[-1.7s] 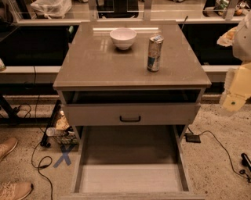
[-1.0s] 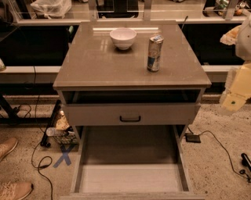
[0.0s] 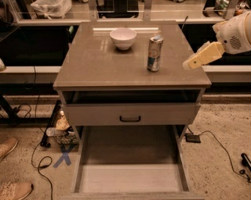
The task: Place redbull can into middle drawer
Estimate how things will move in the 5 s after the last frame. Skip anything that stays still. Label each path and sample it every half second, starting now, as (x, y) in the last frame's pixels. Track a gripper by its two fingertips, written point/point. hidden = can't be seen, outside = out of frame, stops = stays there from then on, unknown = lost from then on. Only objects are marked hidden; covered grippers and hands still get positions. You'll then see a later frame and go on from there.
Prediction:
silver and blue Red Bull can: (155, 53) (155, 53) (155, 53) (155, 53) (155, 53) (154, 53) (153, 54) (156, 56) (168, 60) (177, 69) (179, 85)
robot gripper with yellow fingers: (185, 66)/(192, 57) (177, 66)/(183, 57) (168, 65)/(175, 57) (159, 64)/(166, 56) (150, 61)/(157, 53) (143, 57)/(150, 50) (143, 54)/(148, 48) (146, 52)/(150, 47) (158, 57)/(162, 52) (167, 66)/(171, 60) (169, 84)/(173, 77)

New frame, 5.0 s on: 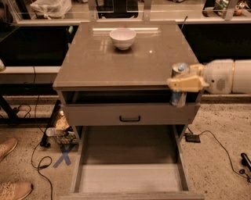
silver and blue Red Bull can: (179, 85) (175, 104) (171, 117) (169, 126) (166, 135) (163, 144) (159, 149) (156, 154) (151, 158) (147, 161) (145, 162)
robot gripper with yellow fingers: (169, 84)/(173, 77) (164, 102)/(168, 94) (161, 116)/(166, 108) (159, 126)/(163, 118) (157, 135)/(161, 127) (155, 145)/(159, 136) (152, 151)/(156, 141) (149, 156)/(152, 146) (144, 162)/(146, 150) (140, 165)/(142, 153) (139, 165)/(141, 153)

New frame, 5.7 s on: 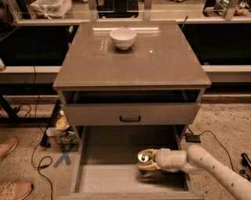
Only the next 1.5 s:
robot gripper with yellow fingers: (137, 166)/(139, 154) (138, 167)/(139, 150) (142, 174)/(146, 141) (157, 176)/(159, 137)

